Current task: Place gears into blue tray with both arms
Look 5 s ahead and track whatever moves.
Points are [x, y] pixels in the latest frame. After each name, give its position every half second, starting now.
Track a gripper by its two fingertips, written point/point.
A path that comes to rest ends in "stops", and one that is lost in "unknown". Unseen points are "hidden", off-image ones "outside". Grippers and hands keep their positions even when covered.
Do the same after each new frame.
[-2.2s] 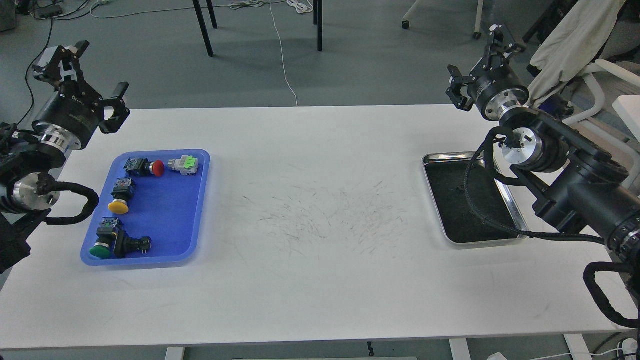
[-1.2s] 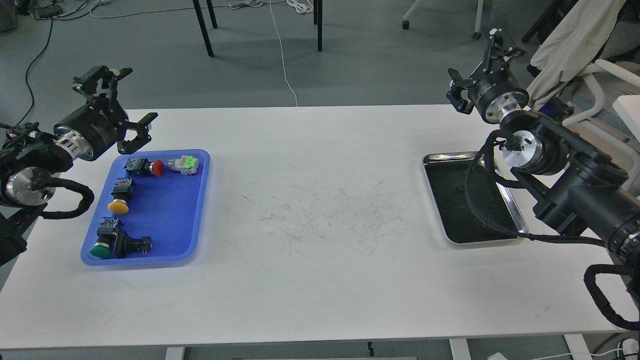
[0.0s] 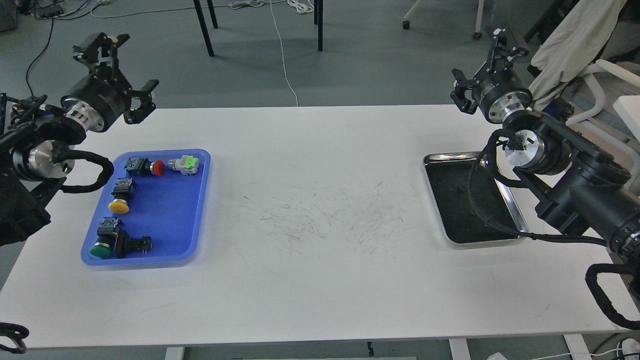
robot's left gripper: [125, 40]/[153, 81] [149, 43]/[174, 83] [164, 48]/[187, 88] [166, 48]/[190, 87] [174, 40]/[197, 80] [173, 38]/[197, 79] [169, 37]/[193, 77] [166, 36]/[191, 76] stops
robot's right gripper: [490, 30]/[459, 68] [491, 30]/[460, 68] [495, 29]/[464, 68] [497, 30]/[474, 72] [487, 76]/[501, 112] [479, 109]/[516, 118] [456, 163]/[492, 156] [455, 177]/[488, 166] [454, 201]/[484, 184] [464, 216]/[490, 198] [473, 215]/[494, 202]

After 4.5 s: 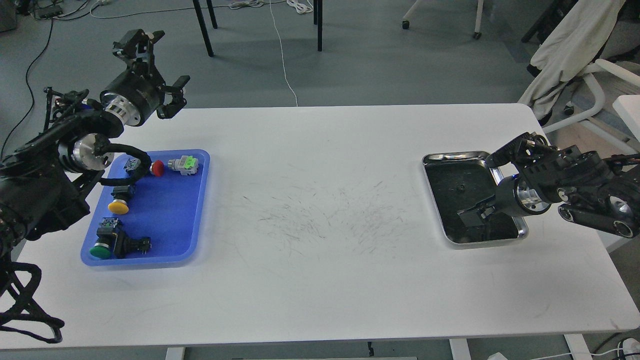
small black gear: hidden hidden hidden hidden [467, 213] [459, 190] [419, 153] [335, 139] [277, 161] [274, 189] [292, 216]
robot's left gripper: [162, 36]/[187, 76] [161, 36]/[186, 76] [160, 36]/[185, 76] [160, 36]/[185, 76] [156, 36]/[181, 76] [154, 36]/[179, 76] [144, 34]/[170, 74] [124, 29]/[152, 71] [118, 29]/[145, 70] [99, 22]/[129, 65] [77, 16]/[108, 61]
robot's right gripper: [464, 217]/[490, 199] [473, 214]/[495, 201] [461, 218]/[478, 207] [466, 220]/[478, 211] [471, 216]/[473, 215] [477, 199]/[477, 199] [424, 143]/[424, 143] [332, 133]/[332, 133] [270, 163]/[270, 163] [282, 200]/[282, 200] [295, 212]/[296, 212]

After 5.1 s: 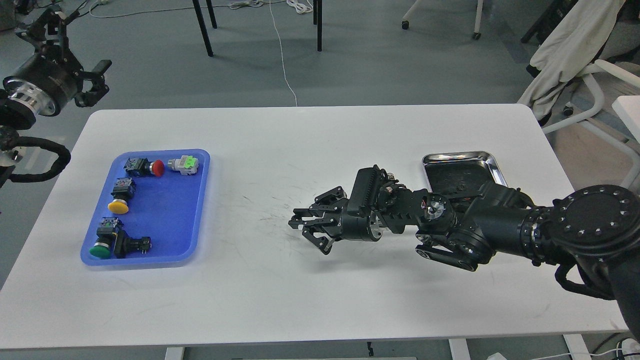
small black gear: [293, 223] [297, 239] [301, 235] [284, 233] [282, 223] [282, 223] [282, 223] [282, 223] [282, 223] [282, 223] hidden
robot's left gripper: [76, 15]/[108, 60] [71, 14]/[103, 59] [68, 14]/[100, 59] [64, 14]/[97, 59] [67, 19]/[99, 64] [111, 39]/[130, 84] [148, 48]/[157, 94] [202, 100]/[194, 134] [235, 136]/[216, 157] [278, 177]/[256, 183] [301, 209]/[278, 201]
robot's right gripper: [296, 221]/[296, 220] [300, 238]/[300, 238] [302, 240]/[306, 229] [300, 246]/[310, 219] [289, 198]/[309, 172] [288, 105]/[318, 97] [419, 9]/[439, 32] [520, 17]/[516, 57] [546, 20]/[534, 61] [560, 34]/[545, 77] [564, 34]/[548, 76]

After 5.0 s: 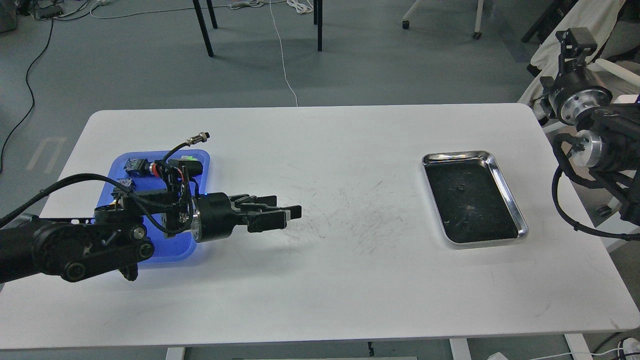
small black gear: hidden hidden [282, 223] [282, 223] [282, 223] [282, 223] [282, 223] [282, 223] [277, 222] [238, 187] [189, 174]
robot's left gripper: [301, 209]/[278, 201] [299, 219]/[276, 206] [308, 228]/[287, 214] [291, 224]/[272, 208] [291, 232]/[276, 210] [302, 224]/[289, 206] [293, 228]/[283, 213] [290, 226]/[285, 220] [281, 225]/[279, 222] [251, 184]/[249, 181] [190, 174]/[187, 171]
robot's right gripper: [564, 34]/[548, 76] [559, 57]/[533, 97] [577, 55]/[548, 95] [570, 57]/[542, 97] [568, 60]/[541, 100] [568, 61]/[542, 101] [569, 64]/[543, 104] [568, 67]/[543, 107] [566, 69]/[541, 108] [558, 72]/[534, 111] [555, 70]/[530, 109]

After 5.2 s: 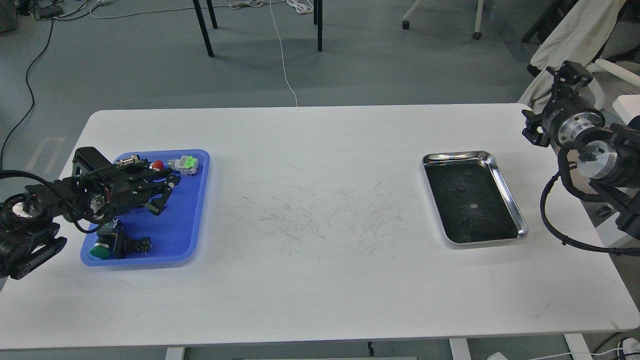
small black gear: [172, 178] [162, 183] [160, 190] stops
robot's left gripper: [180, 178]/[177, 175] [172, 183]/[169, 180] [168, 190]/[158, 183] [169, 178]/[149, 167] [110, 93]/[89, 101] [70, 2]/[74, 29] outside/[87, 17] [92, 1]/[116, 44] [118, 24]/[147, 63] [112, 29]/[143, 67] [100, 24]/[134, 63]
robot's right gripper: [553, 70]/[529, 109] [554, 71]/[530, 110] [554, 71]/[530, 110] [554, 71]/[530, 111] [551, 71]/[528, 111] [530, 66]/[510, 107] [491, 76]/[495, 115] [470, 100]/[492, 127] [462, 126]/[495, 136] [462, 151]/[496, 151] [469, 173]/[501, 171]

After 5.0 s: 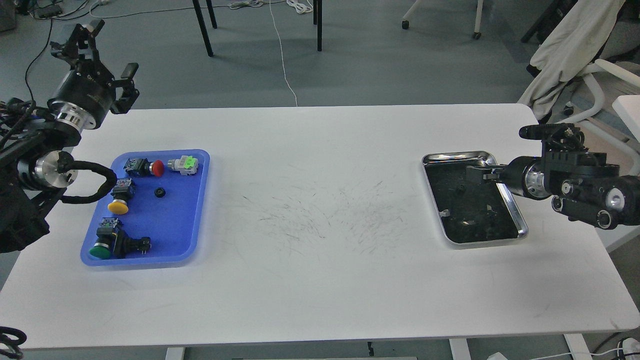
small black gear: [460, 188] hidden hidden hidden hidden hidden hidden hidden [265, 170] [278, 198] [288, 221]
robot's left gripper: [100, 23]/[133, 62] [87, 19]/[122, 59] [84, 22]/[120, 61] [84, 22]/[119, 61] [85, 22]/[120, 61] [84, 22]/[119, 61] [66, 16]/[103, 56] [53, 12]/[91, 53] [37, 9]/[78, 50] outside/[63, 44] outside/[50, 38]
robot's right gripper: [469, 173]/[500, 172] [454, 185]/[484, 183] [447, 187]/[469, 185] [449, 196]/[465, 193] [455, 197]/[462, 195] [462, 182]/[463, 182] [435, 116]/[435, 116] [318, 104]/[319, 104] [268, 171]/[269, 170] [287, 192]/[288, 192] [291, 222]/[292, 221]

